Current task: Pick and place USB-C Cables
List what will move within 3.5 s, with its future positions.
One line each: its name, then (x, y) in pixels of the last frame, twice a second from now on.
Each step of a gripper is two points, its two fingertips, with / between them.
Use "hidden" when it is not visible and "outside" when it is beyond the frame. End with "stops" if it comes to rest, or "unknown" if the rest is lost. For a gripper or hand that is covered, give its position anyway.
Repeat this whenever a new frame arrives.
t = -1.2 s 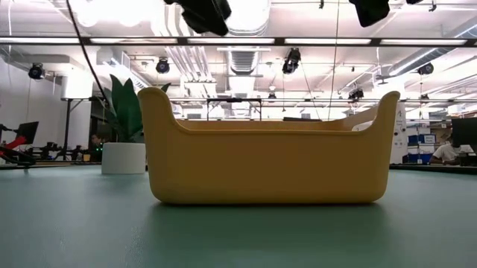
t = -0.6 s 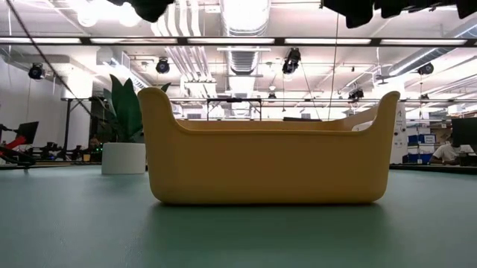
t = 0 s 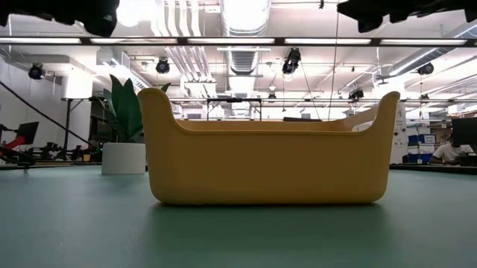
robot's left gripper: outside (89, 4)/(89, 4) (93, 23)/(93, 23) (101, 50)/(101, 50) (103, 56)/(103, 56) stops
robot's right gripper: outside/(339, 3) (372, 5)/(365, 11) (392, 12)/(389, 14) (385, 51)/(384, 51) stops

